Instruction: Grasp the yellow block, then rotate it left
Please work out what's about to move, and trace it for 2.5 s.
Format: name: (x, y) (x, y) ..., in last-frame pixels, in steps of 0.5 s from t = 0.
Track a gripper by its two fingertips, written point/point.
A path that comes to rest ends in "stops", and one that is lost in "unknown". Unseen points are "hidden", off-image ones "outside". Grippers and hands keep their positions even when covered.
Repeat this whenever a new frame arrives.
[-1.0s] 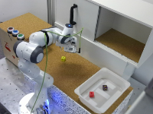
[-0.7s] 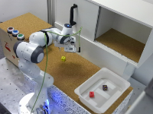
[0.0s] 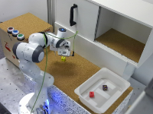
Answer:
gripper: (65, 54)/(57, 53) (68, 55)/(60, 54) (69, 55)/(61, 54) (68, 57)/(62, 55) (66, 57)/(63, 56) (66, 54)/(63, 53)

